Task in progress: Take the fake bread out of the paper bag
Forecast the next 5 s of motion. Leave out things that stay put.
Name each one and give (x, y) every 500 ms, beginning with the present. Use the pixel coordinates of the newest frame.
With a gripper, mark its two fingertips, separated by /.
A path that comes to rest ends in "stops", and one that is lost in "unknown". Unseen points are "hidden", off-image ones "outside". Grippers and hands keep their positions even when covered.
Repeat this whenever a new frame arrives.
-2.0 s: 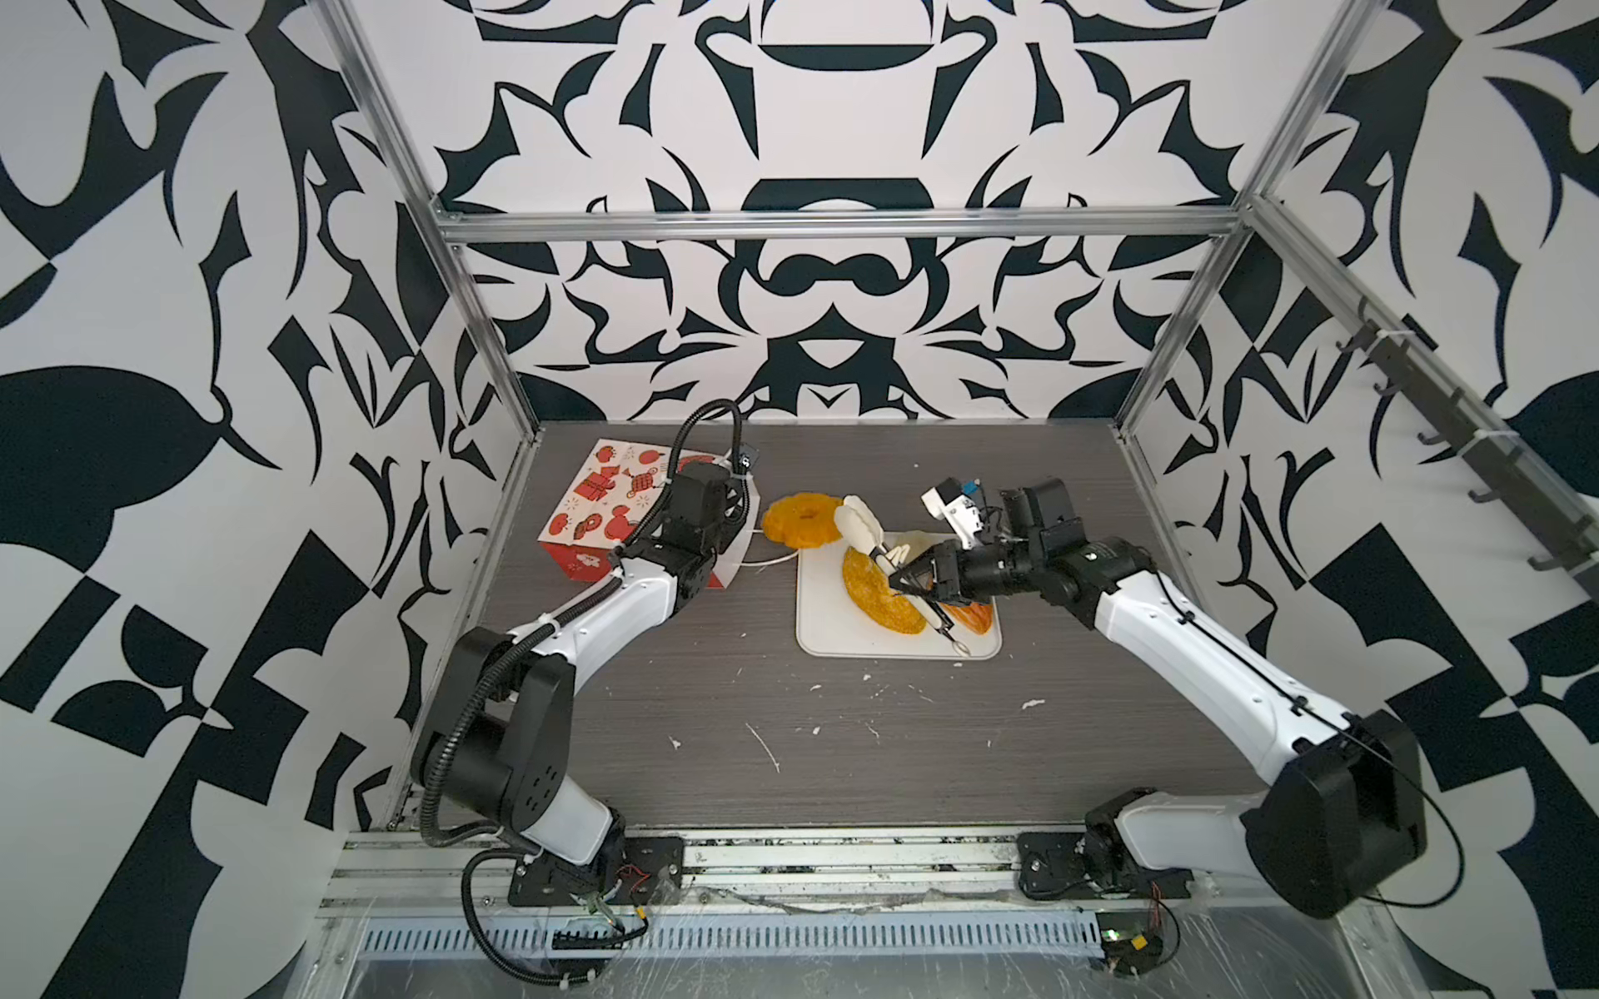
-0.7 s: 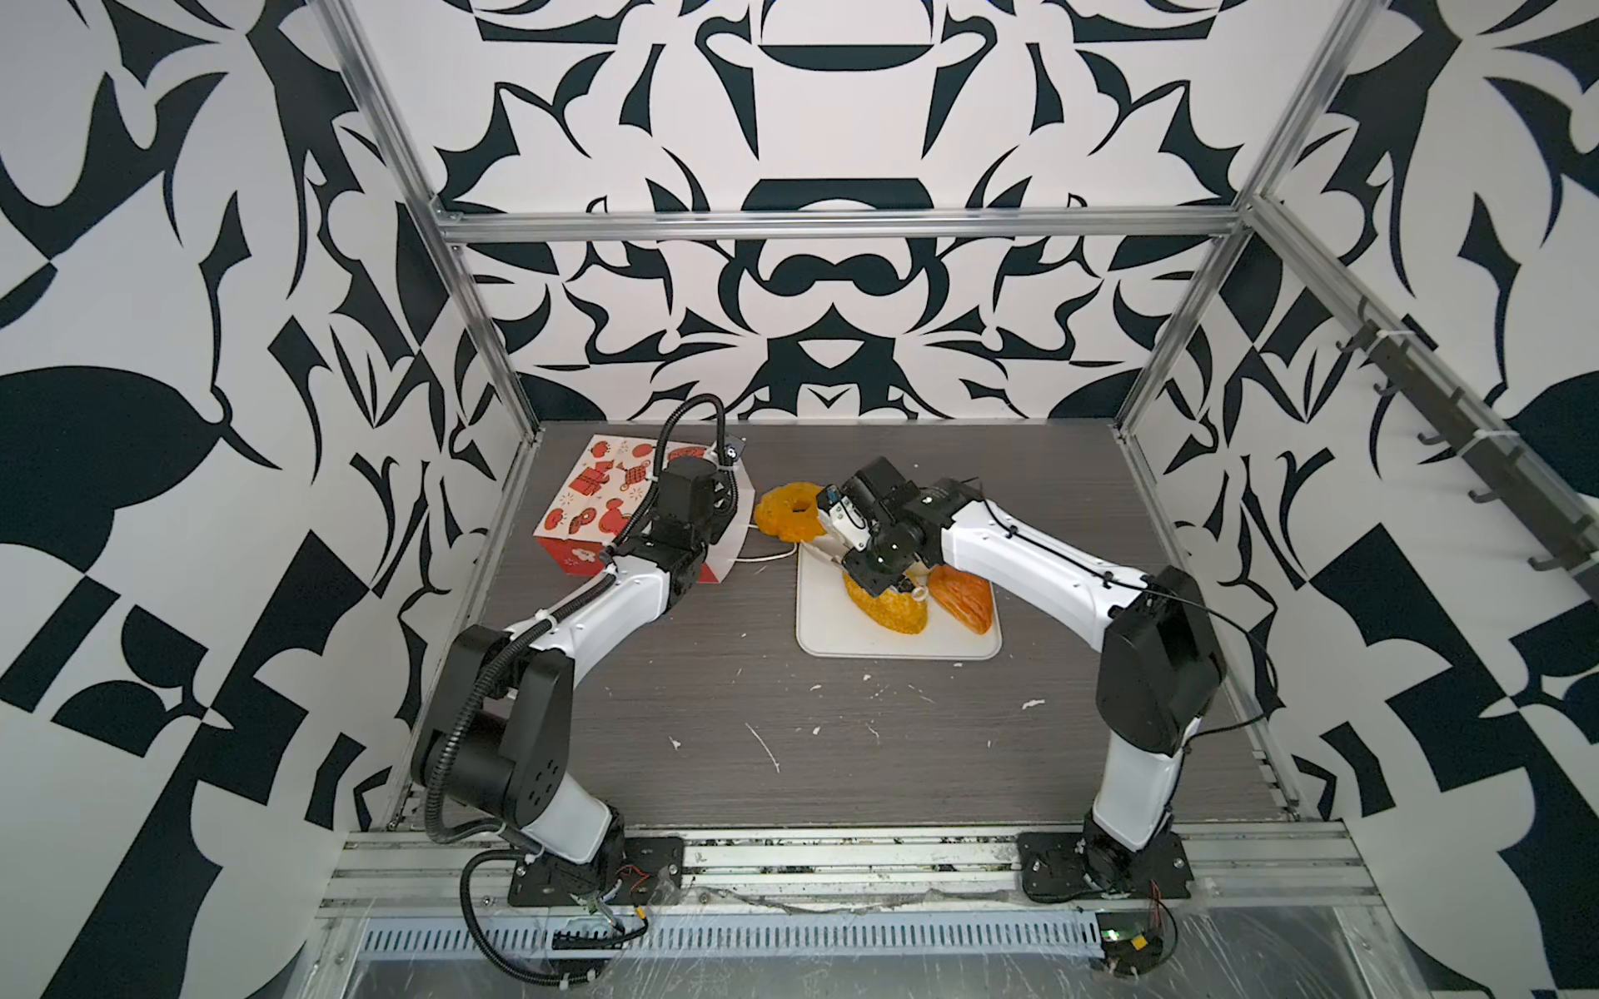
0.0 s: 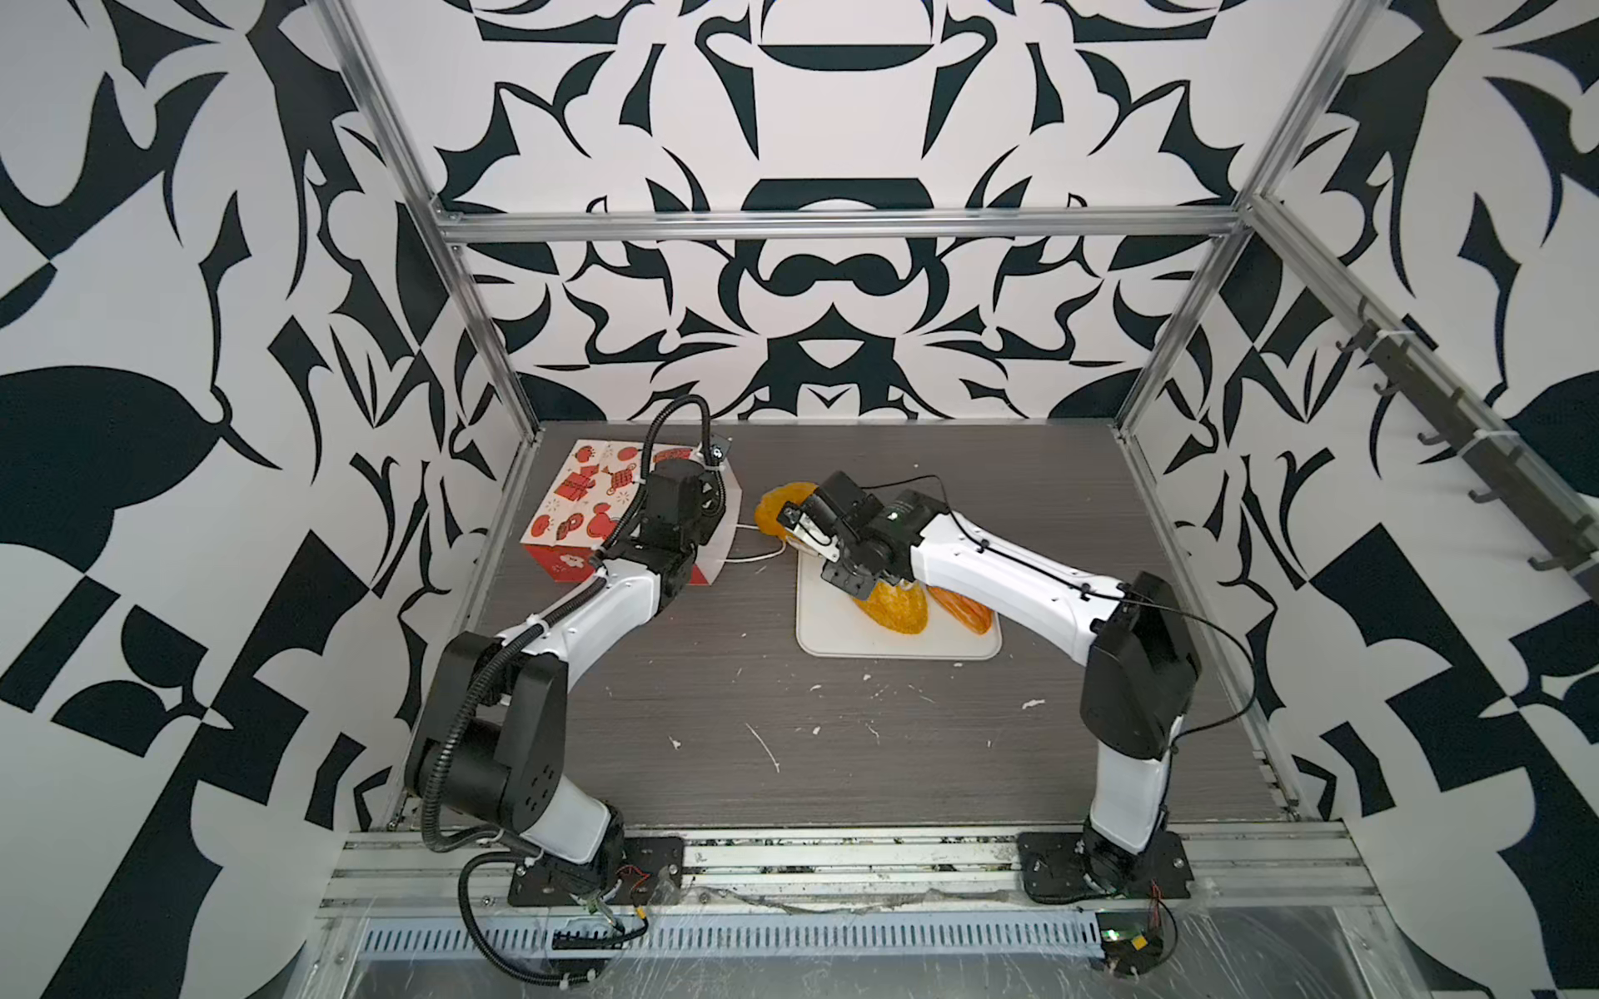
ring-shaped bread: (795, 512) (797, 508) (799, 503) (798, 496) (802, 492) (812, 493) (822, 494) (823, 507) (815, 533) (825, 545) (835, 558)
metal tongs with white tips: (844, 547) (834, 544) (823, 541) (815, 538) (822, 541) (845, 549) (867, 557) (877, 569) (873, 586) (886, 602) (899, 619)
robot's right gripper: (845, 570)/(856, 547) (840, 571)/(848, 547) (843, 565)/(849, 542) (840, 559)/(844, 540) (839, 555)/(842, 541) (841, 537)/(848, 524) (864, 572)/(875, 562) (872, 583)/(881, 581) (868, 590)/(873, 594) (874, 608)/(876, 614) (899, 631)/(903, 637)

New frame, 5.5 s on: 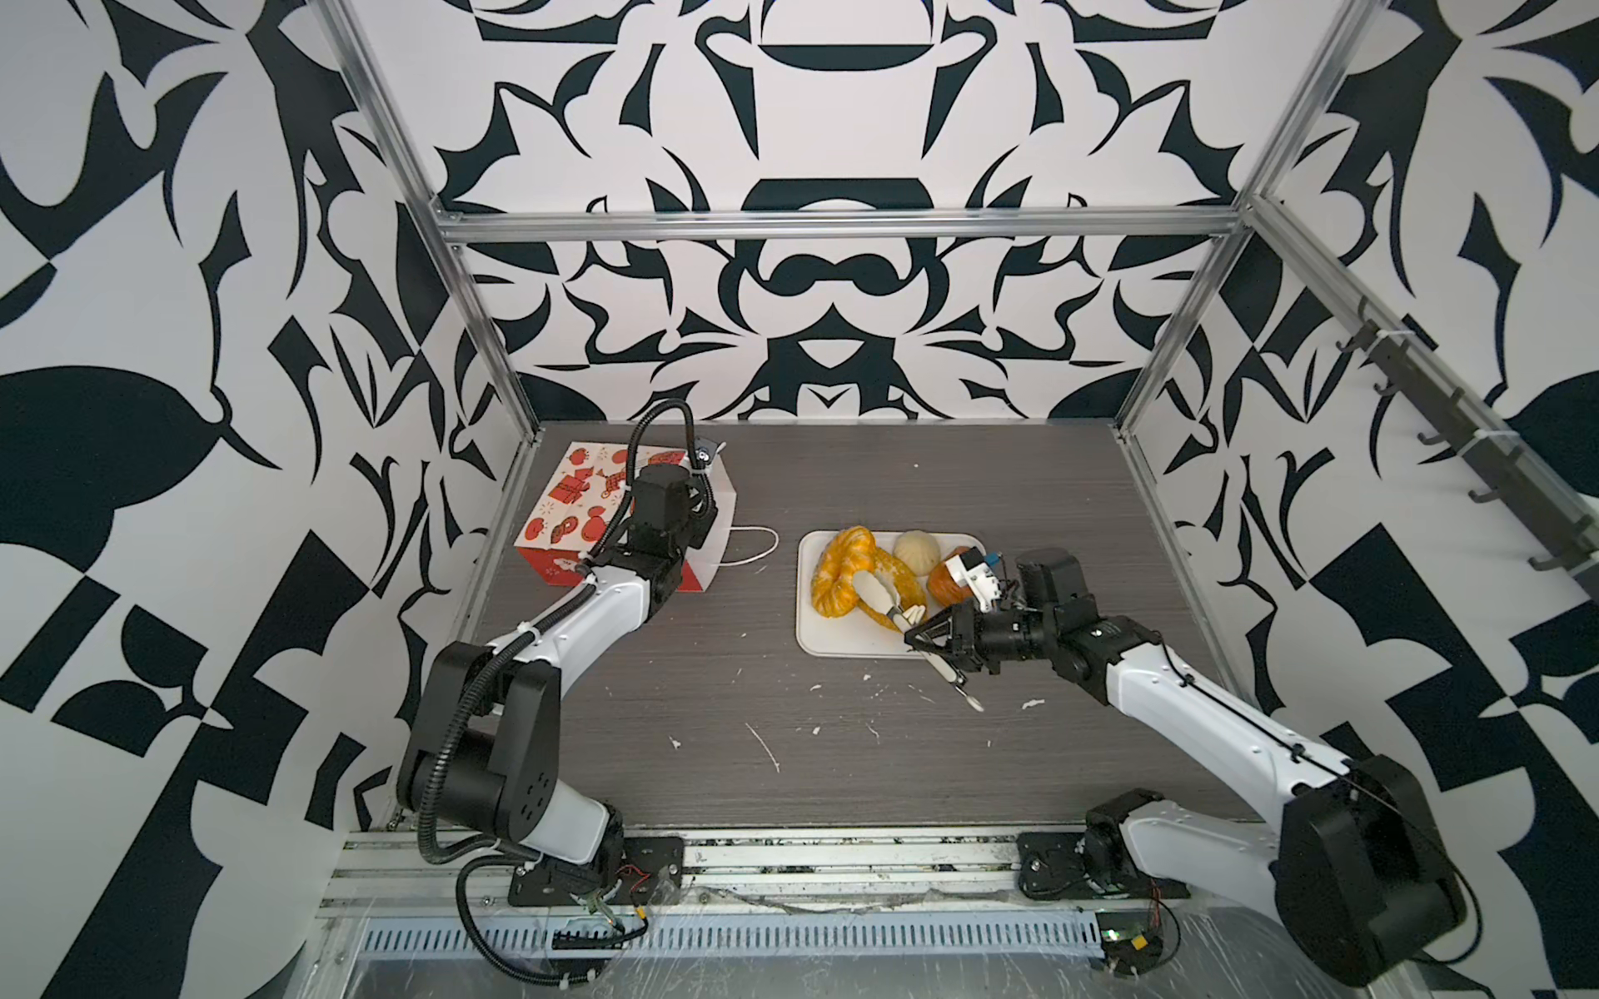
red and white paper bag: (625, 514) (625, 514) (626, 514) (632, 514) (655, 514) (661, 516) (662, 517) (671, 513) stops
metal tongs with white tips: (912, 634) (922, 642) (937, 625) (927, 606) (812, 579) (771, 547) (750, 530) stops
robot's left gripper: (682, 485)/(686, 487) (682, 485)/(686, 487) (682, 485)/(687, 487) (690, 483)/(695, 485) (714, 487)/(718, 490) (725, 496)/(729, 499) stops
robot's right gripper: (907, 639)/(913, 644) (914, 647)/(926, 654) (924, 645)/(938, 654) (929, 610)/(942, 613) (803, 592)/(812, 590) (747, 538)/(755, 535) (749, 532)/(761, 528) (756, 534)/(772, 529) (754, 533)/(771, 529) (753, 532)/(772, 534) (740, 545)/(757, 553)

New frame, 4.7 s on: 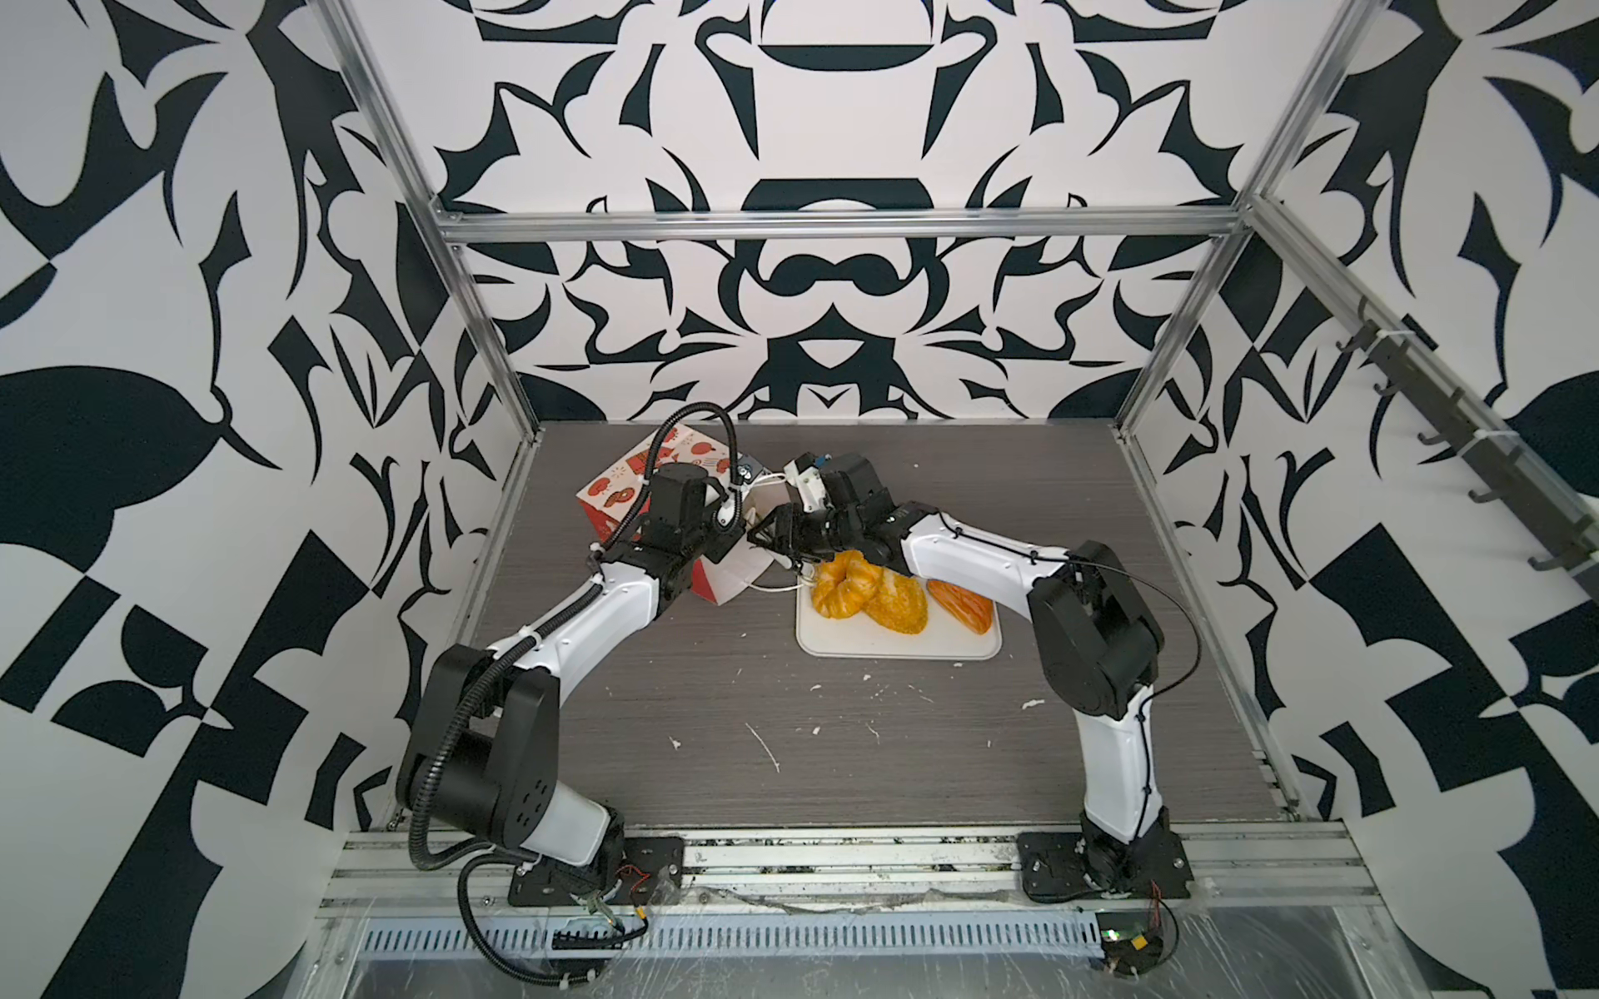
metal tongs with white tips: (755, 532) (748, 536) (742, 541) (737, 538) (736, 533) (731, 529) (729, 527) (722, 529) (715, 532) (729, 538) (759, 547)
robot's right gripper: (747, 538)/(766, 543) (736, 546)/(752, 555) (735, 556)/(751, 567) (728, 548)/(742, 561) (729, 540)/(742, 553) (722, 537)/(735, 549) (717, 531)/(730, 544) (707, 544)/(721, 555) (701, 552)/(708, 558) (732, 551)/(739, 556) (758, 555)/(764, 560)

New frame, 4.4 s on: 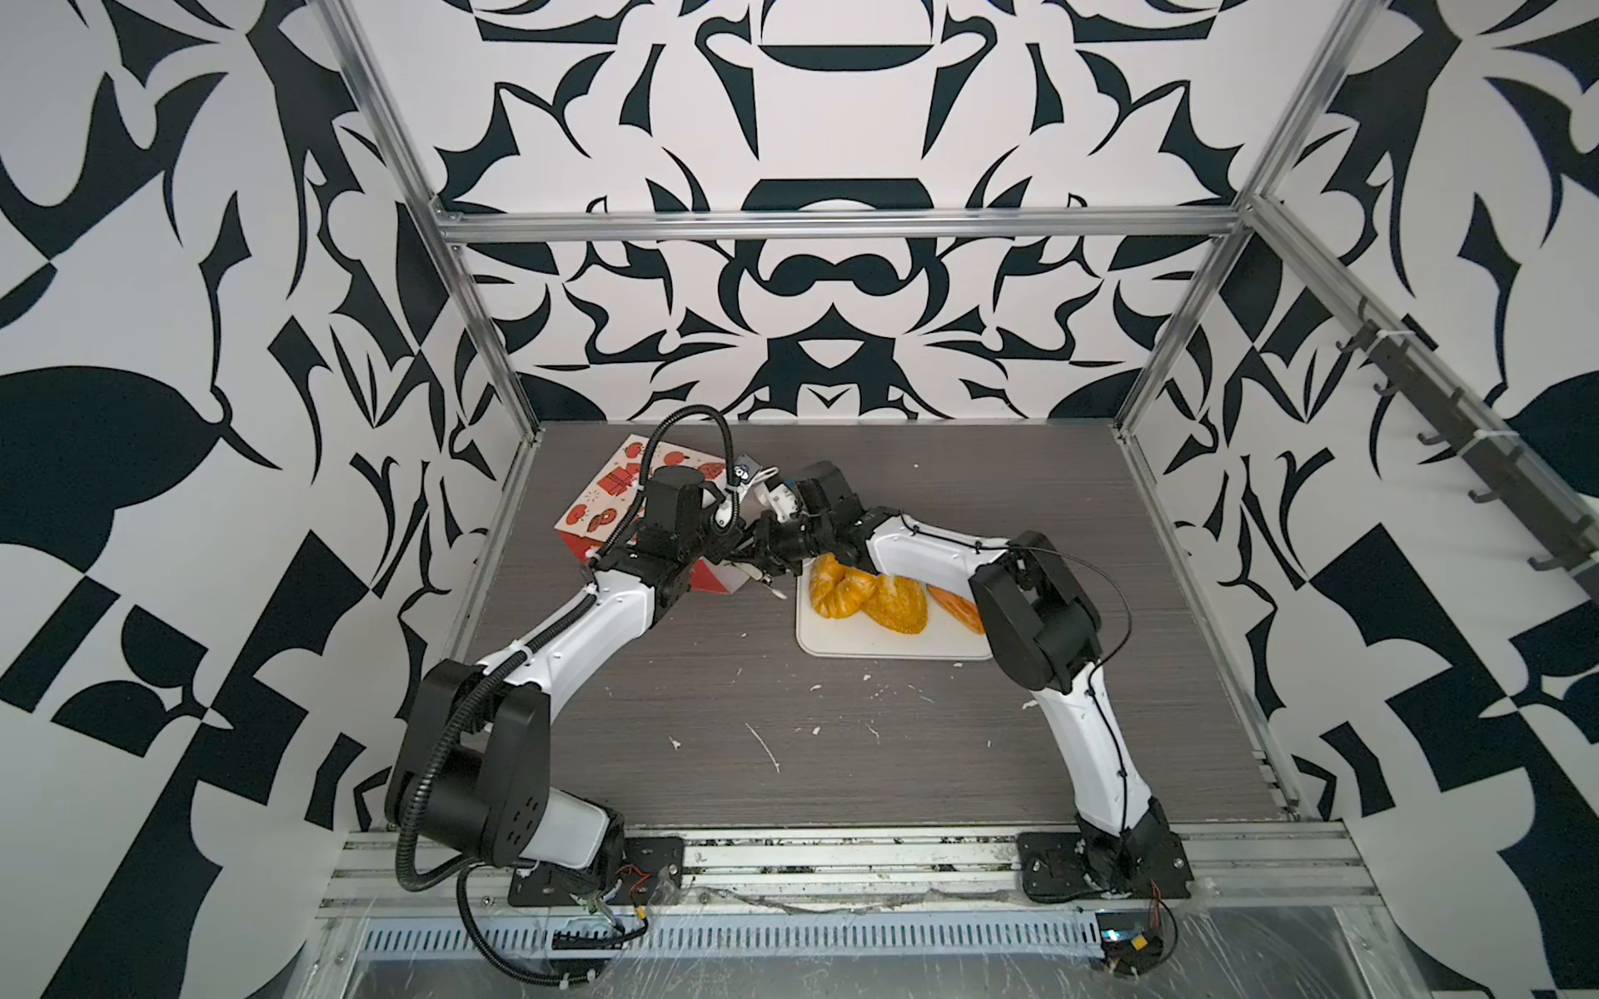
metal tongs with white tips: (725, 537) (755, 545) (791, 547) (831, 543) (908, 542) (978, 581) (985, 612) (968, 633) (949, 644) (942, 658) (947, 657)
long ridged yellow bread: hidden hidden hidden (790, 495) (855, 477) (942, 512) (959, 548) (941, 575) (930, 585) stops
robot's right gripper: (725, 554)/(732, 559) (755, 553)/(762, 558) (776, 541)/(784, 545) (825, 556)/(835, 557) (903, 543)/(915, 541) (969, 595)/(984, 590) (981, 624)/(995, 617) (973, 651)/(987, 644) (943, 668)/(956, 660) (928, 685)/(951, 674) (928, 683)/(952, 673)

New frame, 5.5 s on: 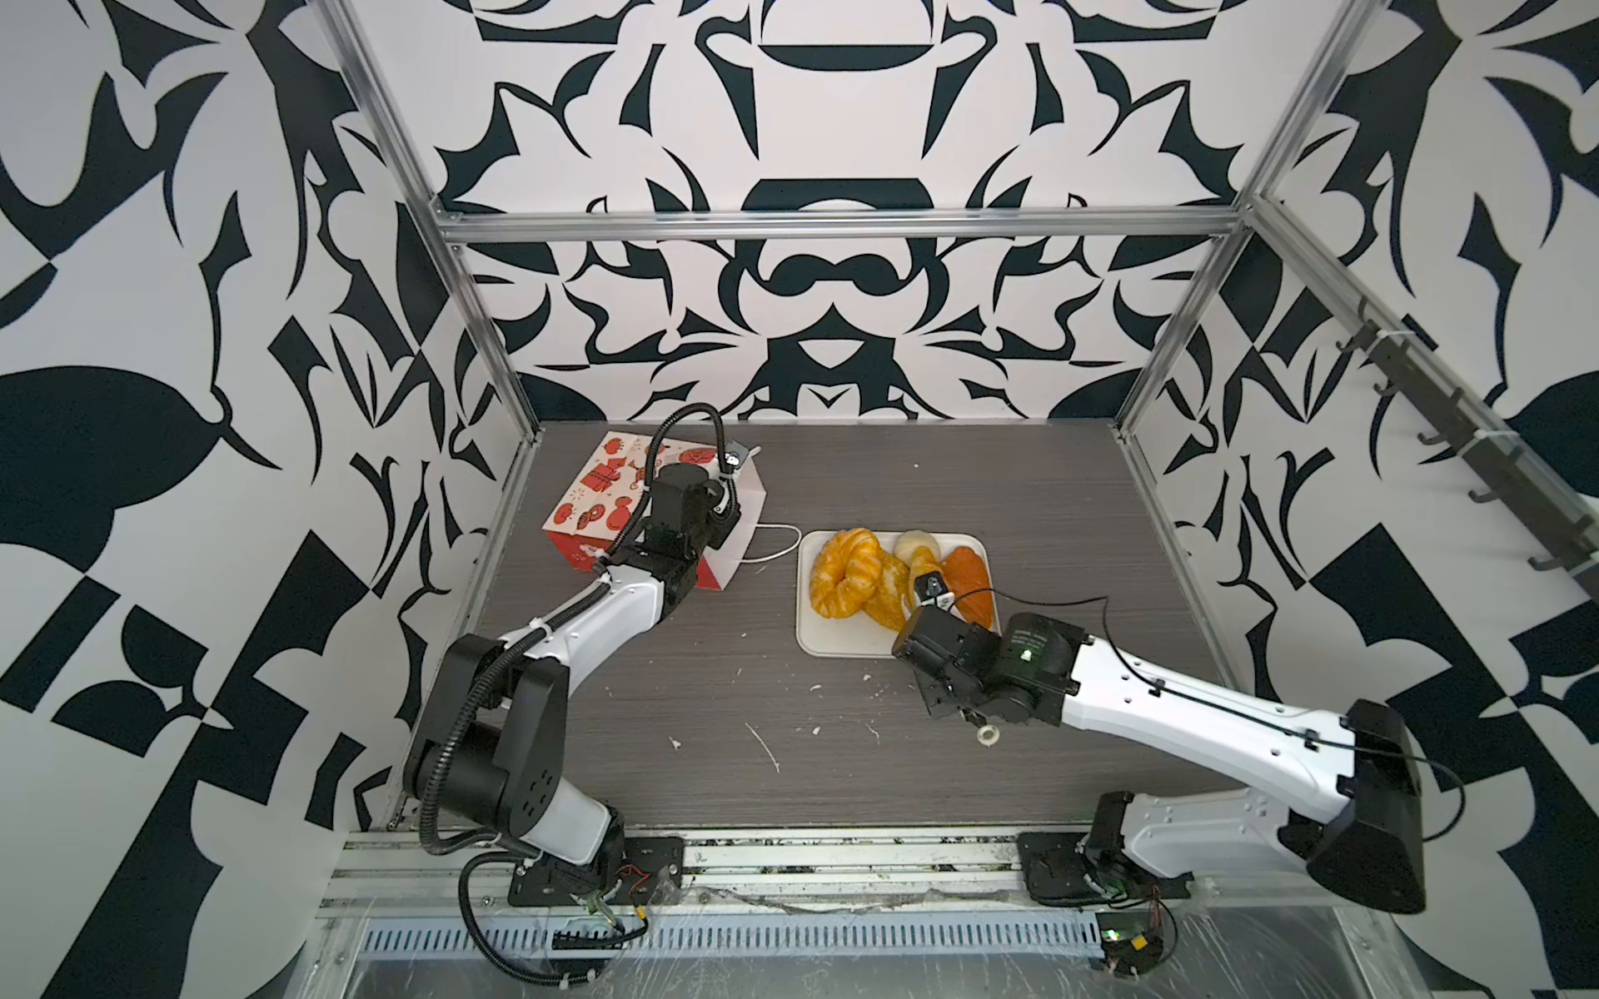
red and white paper bag: (650, 509) (650, 509) (650, 509) (654, 507) (678, 496) (702, 485) (727, 477) (692, 480) (687, 480) (661, 487) (667, 476)
metal tongs with white tips: (949, 647) (986, 645) (1023, 643) (1051, 643) stops
robot's left gripper: (710, 481)/(714, 484) (710, 481)/(714, 484) (710, 481)/(714, 483) (707, 478)/(711, 480) (706, 477)/(710, 480) (708, 423)/(713, 425) (711, 392)/(717, 393) (684, 411)/(691, 412) (663, 426)/(672, 426) (612, 446)/(647, 442) (649, 416)/(652, 416)
robot's right gripper: (934, 671)/(956, 663) (945, 645)/(968, 638) (1054, 628)/(1078, 633) (1045, 652)/(1068, 660) (1026, 655)/(1066, 671) (1034, 632)/(1079, 653) (1034, 631)/(1078, 652) (1026, 631)/(1069, 651) stops

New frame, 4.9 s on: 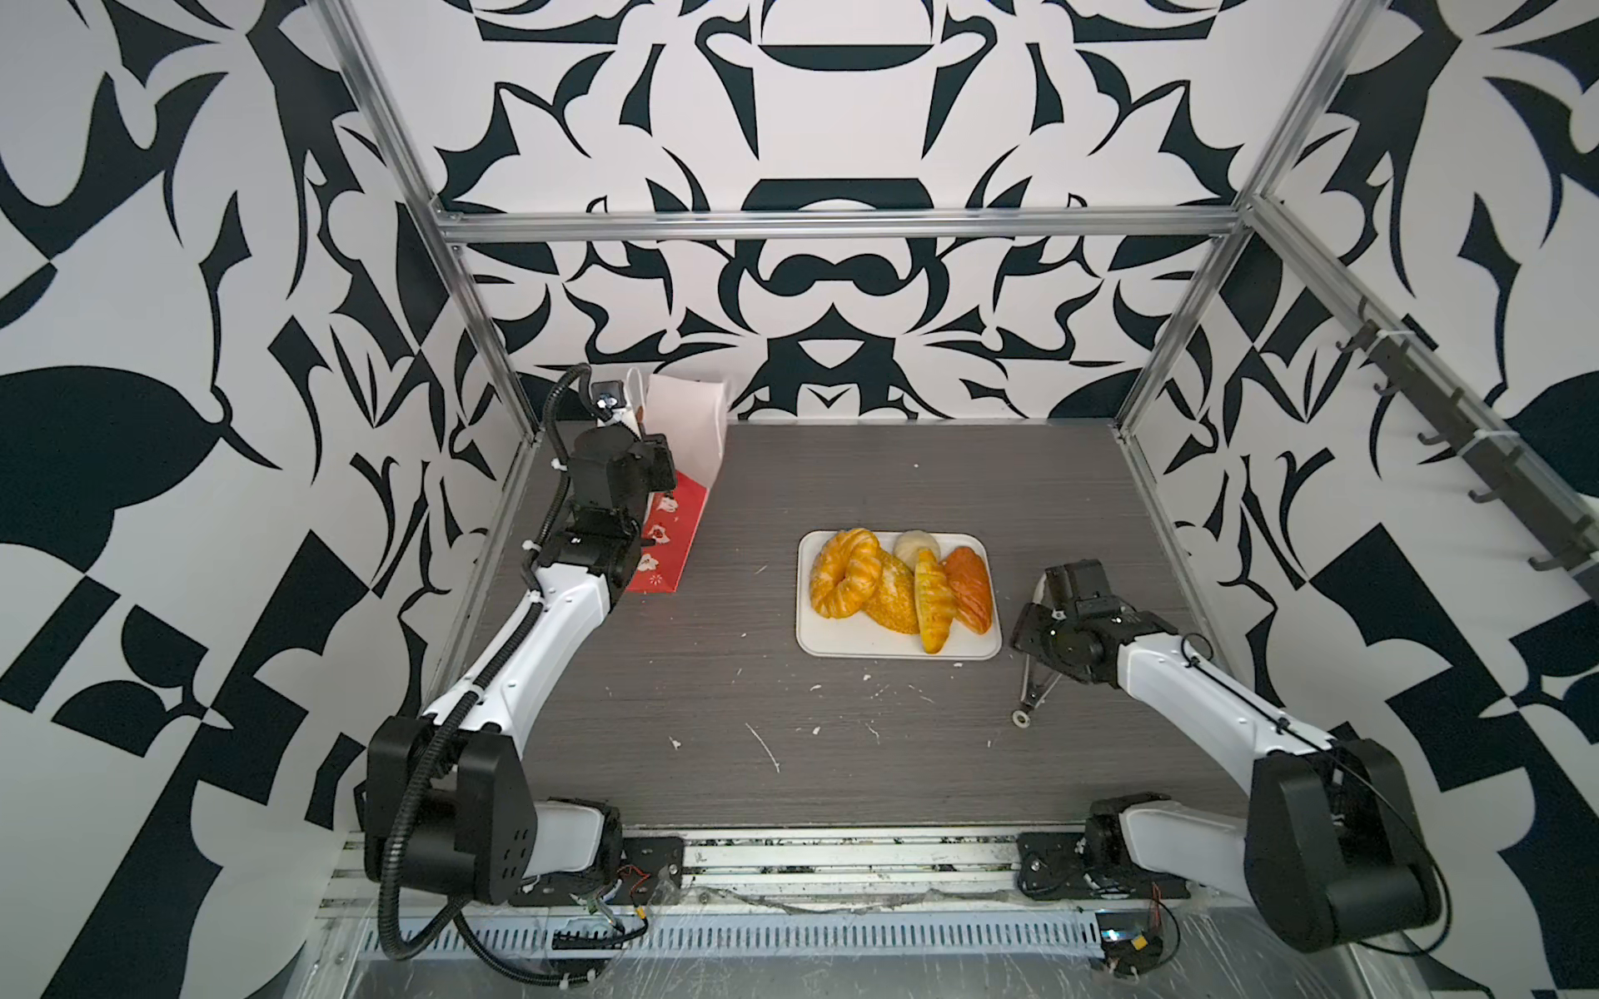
red and white paper bag: (657, 485) (698, 453) (704, 459) (692, 470) (668, 525) (662, 552) (692, 487) (675, 492) (670, 529) stops
robot's left gripper: (641, 427)/(644, 427) (677, 393)/(679, 393) (669, 397)/(674, 396) (615, 429)/(659, 418) (561, 439)/(636, 421) (586, 453)/(644, 440) (627, 391)/(680, 380) (628, 438)/(682, 430) stops
robot's right gripper: (1017, 634)/(1058, 654) (1015, 638)/(1055, 658) (1009, 636)/(1047, 656) (1004, 634)/(1042, 654) (1004, 634)/(1041, 654) (1003, 636)/(1040, 656) (1004, 631)/(1041, 650) (1000, 628)/(1037, 647) (886, 548)/(923, 552) (859, 537)/(894, 538) (799, 474)/(829, 475)

